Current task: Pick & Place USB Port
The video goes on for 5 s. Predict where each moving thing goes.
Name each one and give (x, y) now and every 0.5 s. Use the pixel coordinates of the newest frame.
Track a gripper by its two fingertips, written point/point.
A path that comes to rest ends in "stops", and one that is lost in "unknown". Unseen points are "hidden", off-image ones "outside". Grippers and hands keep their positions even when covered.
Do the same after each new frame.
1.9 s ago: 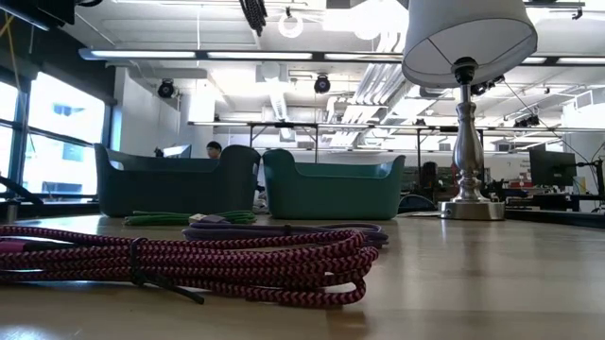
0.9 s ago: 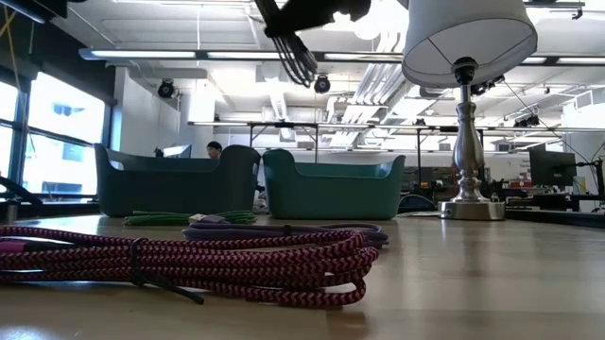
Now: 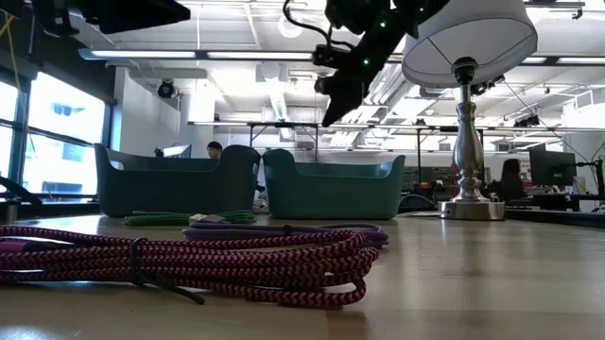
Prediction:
green coiled cable: (190, 218) (190, 218) (190, 218) (190, 218) (190, 218) (188, 187) (186, 77) (188, 123) hidden hidden hidden
robot's left gripper: (188, 13)/(179, 15) (188, 70)/(180, 74) (189, 109)/(177, 113) (190, 169)/(174, 175) (166, 235)/(150, 241) (145, 220)/(144, 221) (185, 65)/(184, 65) (174, 115)/(174, 116) (173, 146)/(168, 148) (112, 130)/(96, 115) (45, 80)/outside
robot's right gripper: (323, 125)/(325, 121) (310, 117)/(312, 111) (309, 100)/(305, 95) (357, 89)/(341, 83) (391, 73)/(367, 72) (404, 61)/(377, 57) (417, 66)/(390, 59) (421, 70)/(394, 64) (432, 73)/(402, 69) (418, 70)/(382, 77) (514, 154)/(465, 160)

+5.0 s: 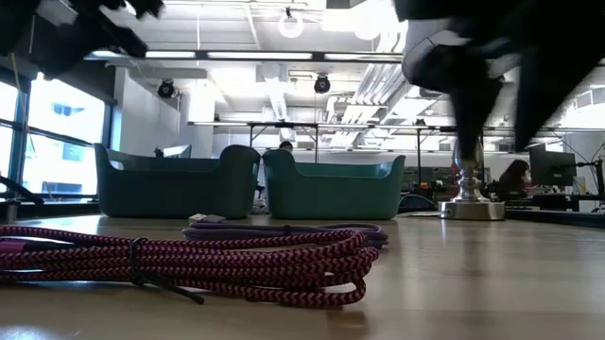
robot's left gripper: (45, 80)/outside (65, 61)/(10, 51) outside outside outside outside outside outside outside outside outside
robot's right gripper: (514, 154)/(465, 160) outside outside outside outside (496, 157)/(496, 157) (372, 62)/(373, 62) (345, 120)/(346, 120) (316, 107)/(318, 115) (329, 99)/(314, 106) (339, 219)/(324, 212)

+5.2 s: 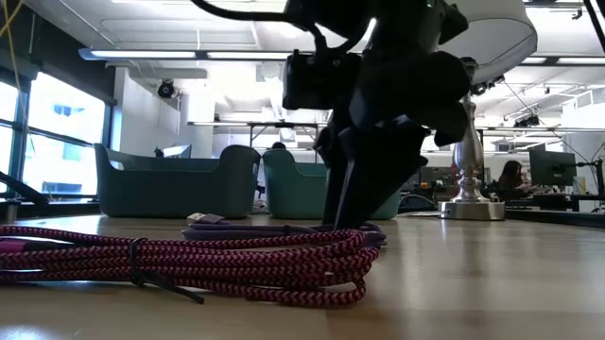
purple coiled cable: (285, 233) (292, 198) hidden hidden hidden hidden hidden (182, 100) hidden hidden hidden
robot's left gripper: outside (155, 10)/(118, 3) outside outside outside outside outside (188, 99)/(187, 100) (181, 120)/(172, 125) (150, 97)/(123, 76) outside
robot's right gripper: (338, 244)/(326, 236) (345, 249)/(345, 249) (373, 6)/(372, 6) outside outside outside outside (323, 2)/outside (320, 21)/(316, 18) (349, 11)/(332, 27) (331, 43)/(307, 73)

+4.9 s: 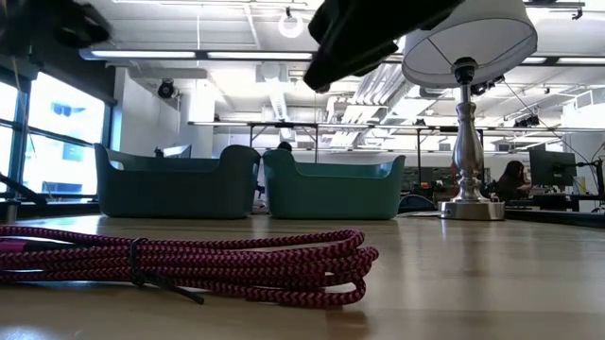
pink and black braided cable: (176, 265) (176, 265) (180, 265) (195, 261) (194, 260) (171, 298) (211, 178) (264, 30) (286, 3) (287, 9) (288, 36)
robot's left gripper: (18, 52)/outside outside (31, 157)/outside (63, 253)/outside (53, 239)/outside (5, 240)/outside (114, 115)/(114, 115) outside outside stops
robot's right gripper: (334, 56)/(312, 81) outside/(337, 29) outside outside outside/(413, 8) outside/(413, 9) outside outside outside outside (263, 5)/(263, 6)

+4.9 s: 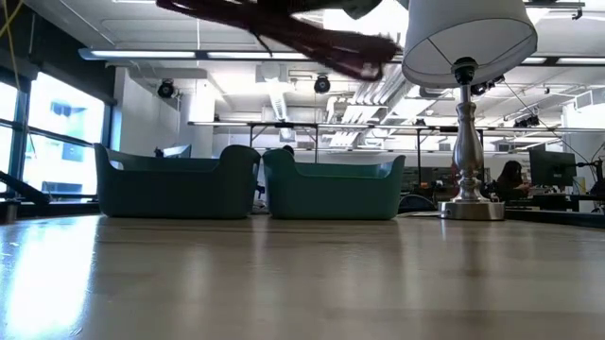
pink and black braided cable: (281, 32) (315, 53) (349, 75) (341, 116) hidden hidden hidden hidden hidden hidden hidden
reddish-brown coiled cable: hidden hidden hidden hidden hidden hidden hidden hidden hidden (78, 94) (169, 87)
robot's left gripper: outside outside outside outside (222, 9)/(206, 10) outside outside outside outside (152, 81)/(150, 82) (183, 87)/(182, 88)
robot's right gripper: outside (285, 42)/(285, 42) (345, 67)/(345, 67) (338, 117)/(338, 117) (330, 118)/(332, 118) (327, 104)/(324, 108) (332, 77)/(322, 85) (343, 50)/(326, 62) (396, 11)/(360, 36) (449, 48)/(412, 55) (468, 71)/(440, 68)

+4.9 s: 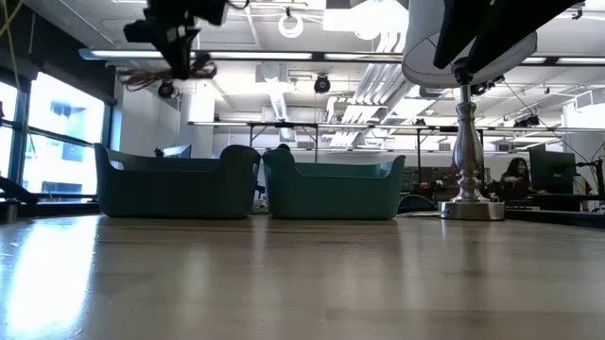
reddish-brown coiled cable: (167, 74) (174, 143) hidden hidden hidden hidden hidden hidden hidden hidden hidden
robot's left gripper: (186, 76)/(185, 76) (189, 141)/(189, 141) (191, 147)/(183, 153) (173, 117)/(171, 118) (169, 6)/(169, 6) (143, 15)/(143, 15) (150, 42)/(150, 42) (147, 62)/(147, 62) (143, 77)/(143, 77) stops
robot's right gripper: (469, 71)/(440, 68) (461, 72)/(436, 67) (458, 71)/(435, 66) (392, 46)/(392, 45) outside outside (514, 16)/(514, 16) (496, 41)/(496, 41) (494, 58)/(494, 58) (497, 61)/(497, 61) (497, 53)/(497, 53)

